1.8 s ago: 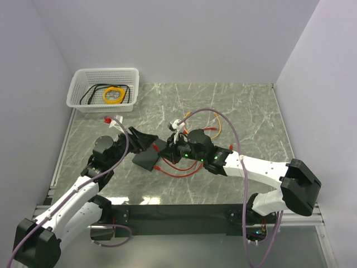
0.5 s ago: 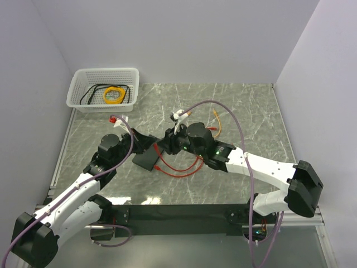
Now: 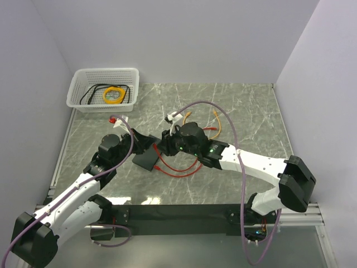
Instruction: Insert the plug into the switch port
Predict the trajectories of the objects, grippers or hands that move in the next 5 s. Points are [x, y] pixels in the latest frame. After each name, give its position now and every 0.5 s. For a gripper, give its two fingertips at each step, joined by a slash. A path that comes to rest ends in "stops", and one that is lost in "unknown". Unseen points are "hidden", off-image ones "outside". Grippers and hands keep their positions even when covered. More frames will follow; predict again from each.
red ethernet cable: [182, 157] [182, 157] [182, 155] [182, 155] [182, 155] [184, 156] [190, 157] stops
robot's left gripper: [155, 138]/[155, 138] [155, 138]/[155, 138] [154, 137]/[154, 137] [153, 137]/[153, 137] [153, 137]/[153, 136] [145, 139]/[156, 135] [130, 139]/[144, 132] [123, 141]/[136, 133] [133, 142]/[145, 136] [138, 147]/[148, 142] [140, 148]/[147, 144]
robot's right gripper: [157, 146]/[160, 144] [154, 147]/[157, 145] [154, 147]/[155, 145] [153, 146]/[155, 145] [153, 147]/[154, 146] [156, 148]/[157, 148] [166, 159]/[167, 158] [168, 165]/[169, 165] [165, 165]/[166, 164] [162, 167]/[163, 167] [162, 166]/[163, 166]

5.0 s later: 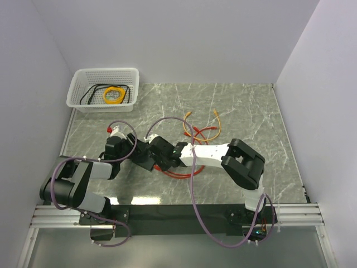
robot's left gripper: [140, 148]/[147, 144] [141, 148]/[146, 145] [141, 148]/[145, 146] [140, 149]/[145, 147] [139, 151]/[144, 149] [141, 152]/[145, 149] [140, 150]/[145, 148] [138, 151]/[143, 148] [135, 148]/[143, 145] [133, 148]/[144, 143] [134, 142]/[145, 137]
robot's right gripper: [162, 166]/[163, 166] [162, 167]/[163, 166] [161, 168]/[162, 167] [161, 167]/[161, 166] [161, 167]/[162, 167] [162, 167]/[163, 166] [161, 165]/[162, 164] [159, 164]/[160, 163] [156, 163]/[157, 162] [147, 156]/[152, 151] [161, 132]/[167, 129]

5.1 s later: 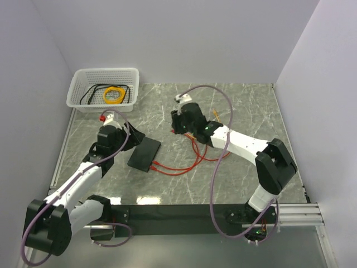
red ethernet cable: [209, 146] [209, 146] [209, 146] [209, 146] [209, 145] [209, 145] [213, 143] [223, 132] [217, 125] [203, 112] [198, 124]
robot's left gripper: [133, 140]/[144, 135] [128, 139]/[141, 133] [122, 137]/[138, 132] [119, 138]/[136, 134] [117, 137]/[134, 133] [117, 137]/[134, 133] [117, 138]/[134, 133] [118, 138]/[135, 134] [119, 139]/[136, 134] [119, 139]/[136, 135] [121, 136]/[137, 133]
robot's right gripper: [172, 126]/[178, 124] [204, 120]/[210, 121] [207, 128]/[212, 130] [208, 129]/[215, 131] [208, 127]/[216, 129] [209, 124]/[216, 126] [212, 123]/[216, 125] [214, 122]/[214, 123] [203, 113]/[203, 113] [192, 93]/[192, 93] [185, 107]/[185, 107]

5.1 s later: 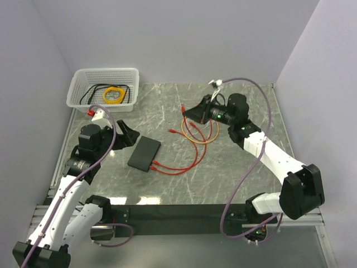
red ethernet cable: [198, 126] [191, 141] [189, 141] [191, 144] [189, 145] [189, 145] [188, 146] [187, 150] [196, 155] stops
robot's left gripper: [123, 135]/[138, 133] [136, 128]/[145, 128] [151, 130]/[159, 130] [153, 130]/[162, 129] [156, 129]/[164, 128] [159, 128]/[164, 128] [163, 128]/[164, 128] [162, 131]/[163, 131] [165, 133]/[165, 134] stops
robot's right gripper: [183, 113]/[183, 113] [175, 130]/[176, 130] [166, 133]/[166, 132] [169, 136]/[170, 136] [166, 137]/[167, 136] [164, 138]/[165, 137] [165, 138]/[165, 138] [170, 129]/[176, 125] [167, 141]/[169, 136] [166, 142]/[167, 138] [165, 142]/[166, 139]

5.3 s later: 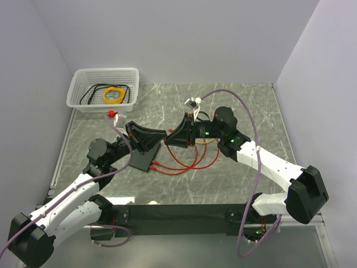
red ethernet cable: [195, 155] [195, 155] [196, 157] [197, 157] [197, 157] [200, 160] [204, 165] [199, 166] [186, 162] [177, 160] [172, 157]
robot's left gripper: [165, 132]/[166, 133] [165, 132]/[166, 133] [166, 132]/[166, 133] [166, 131]/[166, 132] [166, 131]/[166, 132] [158, 130]/[166, 138] [137, 135]/[151, 132] [126, 140]/[140, 132] [125, 146]/[139, 137] [129, 148]/[141, 141] [133, 148]/[144, 142]
robot's right gripper: [165, 142]/[165, 139] [165, 142]/[165, 140] [165, 143]/[165, 142] [165, 144]/[165, 142] [165, 143]/[165, 142] [168, 141]/[169, 140] [173, 150]/[174, 150] [173, 157]/[174, 156] [168, 158]/[169, 157] [165, 162]/[166, 161] [162, 164]/[163, 163]

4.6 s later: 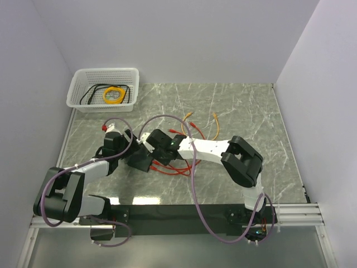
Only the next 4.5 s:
red ethernet cable: [176, 160] [172, 157] [171, 155] [170, 155] [169, 155] stops
robot's left gripper: [130, 149]/[142, 142] [133, 148]/[144, 142] [136, 147]/[146, 142] stops

